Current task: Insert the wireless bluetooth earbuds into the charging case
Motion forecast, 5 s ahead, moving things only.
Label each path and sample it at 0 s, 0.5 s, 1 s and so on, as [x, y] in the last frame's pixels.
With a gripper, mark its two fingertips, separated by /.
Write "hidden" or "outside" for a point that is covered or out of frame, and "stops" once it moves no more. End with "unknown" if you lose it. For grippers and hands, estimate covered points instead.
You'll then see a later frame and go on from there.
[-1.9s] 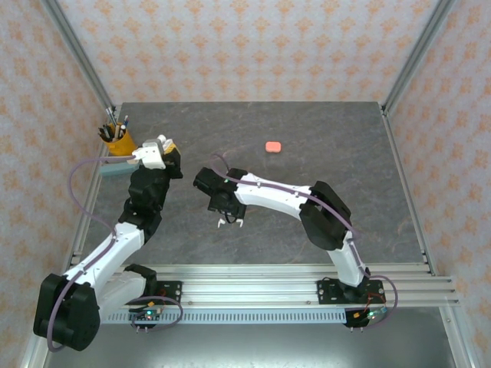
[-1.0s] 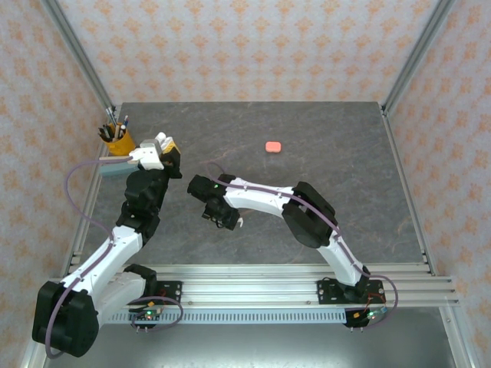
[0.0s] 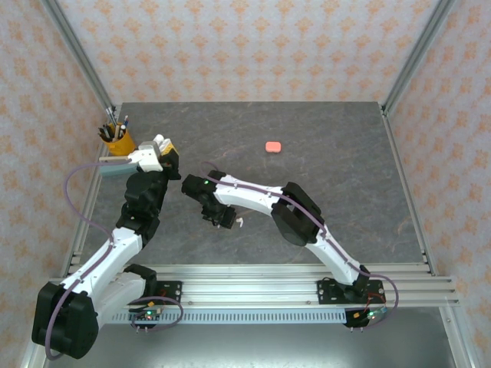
robot's right gripper: [216, 220]/[227, 224] [218, 219]/[227, 222] [218, 219]/[227, 222] [218, 219]/[225, 222] [218, 220]/[227, 222] [217, 220]/[227, 222] [218, 220]/[228, 223] [218, 221]/[227, 224] [219, 222]/[226, 224] [220, 221]/[225, 222] [232, 204]/[237, 205]

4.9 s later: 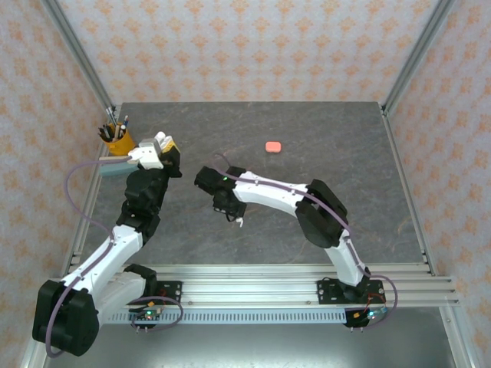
white charging case: [163, 140] [180, 136] [220, 152] [237, 140] [254, 128] [262, 114] [266, 104] stops
robot's left gripper: [166, 143]/[171, 143] [182, 139]/[187, 140] [221, 156]/[226, 159] [236, 152]/[240, 156] [256, 132]/[260, 136] [265, 115]/[270, 120] [269, 108]/[274, 113] [269, 104]/[274, 109] stops
robot's right gripper: [228, 209]/[233, 210] [254, 189]/[259, 190] [265, 173]/[270, 174] [282, 140]/[286, 142] [290, 114]/[295, 116] [281, 103]/[286, 104] [273, 101]/[277, 101] [264, 101]/[269, 101] stops

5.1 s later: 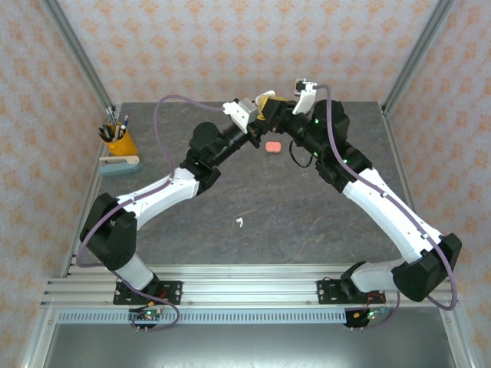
white charging case: [265, 100] [268, 103] [269, 104] [269, 104] [269, 104] [267, 105] [264, 109] [258, 116] [257, 121] [258, 126] [258, 126]
white earbud: hidden hidden hidden hidden hidden hidden [262, 116] [255, 121] [254, 126] [255, 130] [254, 130]
robot's left gripper: [270, 104]/[274, 109] [271, 107]/[276, 111] [272, 107]/[277, 112] [272, 107]/[277, 112] [270, 107]/[275, 111] [270, 110]/[274, 114] [269, 111]/[273, 115] [259, 119]/[264, 123] [262, 128]/[266, 133] stops
robot's right gripper: [264, 100]/[267, 100] [264, 103]/[268, 103] [266, 106]/[270, 105] [266, 108]/[272, 108] [263, 105]/[273, 105] [260, 100]/[274, 102] [265, 93]/[282, 97] [278, 105]/[287, 109] [265, 123]/[267, 124] [259, 129]/[261, 130] [265, 131]/[266, 132]

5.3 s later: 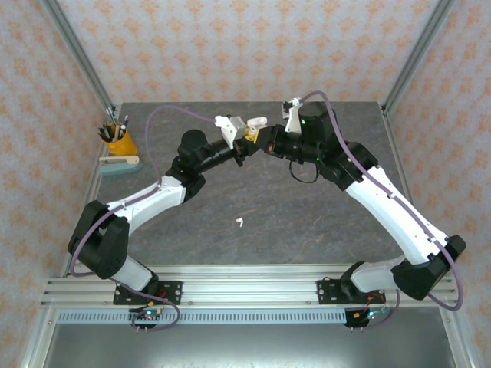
white charging case: [257, 126] [257, 127] [255, 126] [254, 128] [228, 130] [201, 131] [191, 130] [185, 130] stops
white earbud: [253, 130] hidden [252, 130] [250, 132] [226, 136] [200, 136] [191, 135] [185, 135] stops
robot's left gripper: [260, 129]/[264, 134] [260, 130]/[263, 135] [259, 129]/[262, 133] [257, 131]/[261, 136] [230, 134]/[235, 137] [203, 134]/[209, 137] [189, 133]/[195, 135] stops
robot's right gripper: [256, 137]/[257, 138] [251, 137]/[252, 137] [260, 131]/[260, 131] [267, 129]/[267, 129] [270, 174]/[282, 178] [248, 210]/[266, 210] [232, 217]/[249, 214] [235, 222]/[250, 219] [236, 220]/[247, 218] [237, 220]/[244, 219] [241, 220]/[247, 219]

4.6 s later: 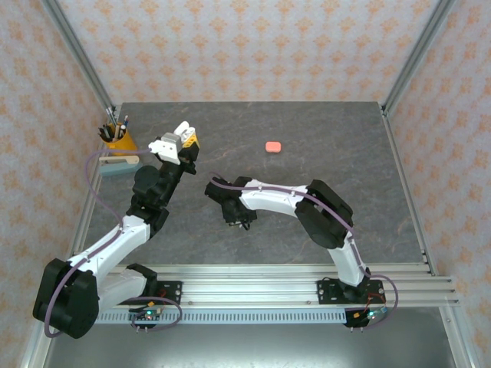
white charging case: [185, 130] [185, 130] [201, 129] [216, 128] [232, 127] [240, 127] [245, 127] stops
white earbud: [185, 136] [185, 136] [200, 134] [215, 133] [229, 132] [237, 131] [242, 131] stops
robot's left gripper: [187, 134]/[193, 135] [187, 134]/[193, 135] [189, 134]/[195, 136] [204, 130]/[209, 133] [235, 131]/[239, 136] [249, 131]/[252, 135] stops
robot's right gripper: [238, 220]/[244, 219] [242, 220]/[248, 219] [256, 200]/[262, 199] [270, 154]/[276, 154] [268, 110]/[276, 109] [257, 112]/[265, 110] [254, 121]/[261, 118] [253, 119]/[259, 117] [253, 121]/[259, 119] [251, 123]/[256, 121] [250, 124]/[257, 121]

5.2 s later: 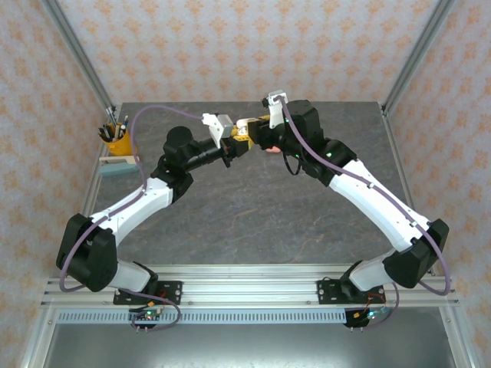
robot's right gripper: [250, 124]/[259, 121] [249, 121]/[266, 117] [251, 106]/[270, 105] [267, 105]/[278, 106] [259, 115]/[267, 116] [267, 122]/[276, 122] [263, 118]/[270, 118] [258, 122]/[264, 121] [264, 118]/[269, 119] [265, 118]/[267, 119] [261, 118]/[262, 119]

